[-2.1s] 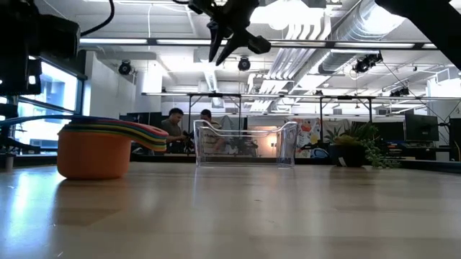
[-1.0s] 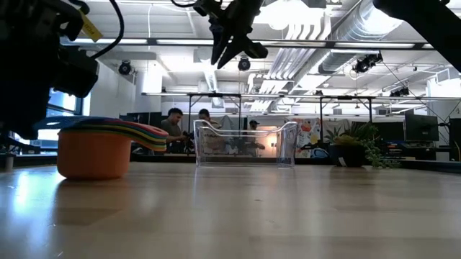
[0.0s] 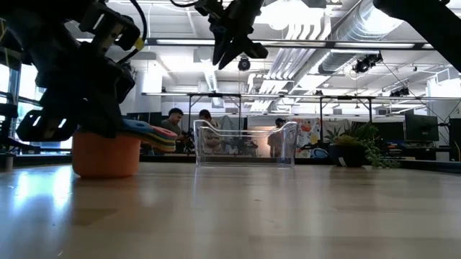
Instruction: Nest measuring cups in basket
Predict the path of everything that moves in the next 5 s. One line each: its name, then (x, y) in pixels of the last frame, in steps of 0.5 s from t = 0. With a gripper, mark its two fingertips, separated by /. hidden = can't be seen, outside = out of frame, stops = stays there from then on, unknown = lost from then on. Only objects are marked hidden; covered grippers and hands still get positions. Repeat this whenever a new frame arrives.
small blue measuring cup: (115, 128) (122, 129) (122, 129) (122, 129) (122, 129) (122, 129) (122, 129) (122, 129) (126, 129) stops
robot's left gripper: (114, 137)/(120, 129) (134, 98)/(139, 88) (148, 20)/(149, 9) outside outside outside outside outside outside outside outside
robot's right gripper: (215, 65)/(219, 68) (214, 60)/(218, 63) (209, 16)/(214, 21) outside outside (47, 1)/(59, 14) (65, 88)/(78, 97) (109, 123)/(120, 128) (124, 129)/(134, 133) (136, 133)/(146, 137) (145, 87)/(154, 92)

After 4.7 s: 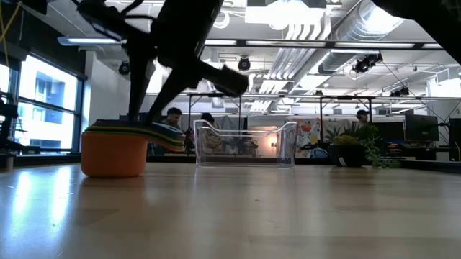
robot's left gripper: outside outside outside outside outside outside (107, 8)/(102, 3) (123, 55)/(120, 51) (125, 68)/(123, 64) stops
robot's right gripper: (134, 124)/(144, 128) (149, 71)/(158, 76) (199, 58)/(206, 62) (209, 52)/(215, 57) (205, 53)/(210, 58) (208, 54)/(213, 59) (216, 54)/(221, 60) (219, 53)/(224, 60) (210, 51)/(215, 57) (188, 48)/(193, 54) (158, 23)/(173, 39)

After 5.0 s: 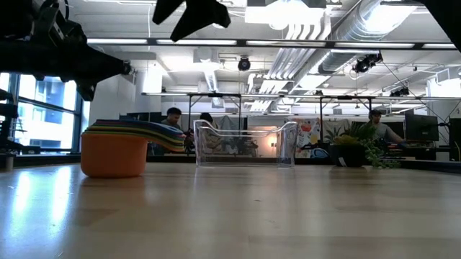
robot's right gripper: (158, 23)/(173, 39) (145, 21)/(172, 49) (150, 44)/(179, 70) (139, 84)/(173, 105) (133, 113)/(170, 127) (137, 135)/(174, 142) (136, 150)/(168, 151) (146, 152)/(171, 152) (148, 152)/(168, 153) (151, 152)/(165, 153) (155, 151)/(170, 152)

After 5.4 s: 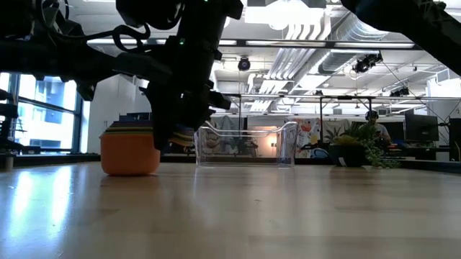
stack of nested colorful measuring cups with orange outer cup: (138, 148) (141, 148) (147, 141) (156, 129) (182, 105) (206, 93) (225, 90) (232, 115) (235, 138) (238, 149) (239, 150)
small blue measuring cup: (143, 129) (145, 129) (150, 123) (159, 111) (184, 89) (207, 79) (227, 79) (234, 104) (236, 127) (240, 139) (242, 141)
robot's right gripper: (161, 148)/(175, 149) (165, 149)/(178, 149) (166, 147)/(179, 147) (172, 130)/(184, 132) (198, 101)/(207, 103) (223, 86)/(230, 87) (240, 84)/(246, 85) (248, 108)/(253, 110) (249, 132)/(253, 134) (255, 143)/(259, 144) (255, 143)/(260, 144)

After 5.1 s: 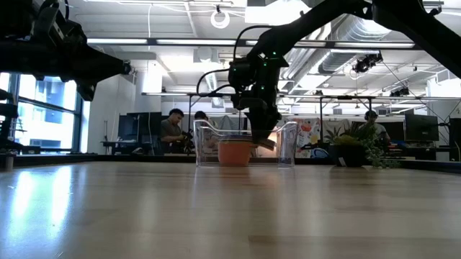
robot's right gripper: (255, 143)/(260, 144) (249, 118)/(256, 121) (243, 58)/(249, 67) (292, 45)/(290, 59) (346, 63)/(337, 78) (369, 84)/(355, 97) stops

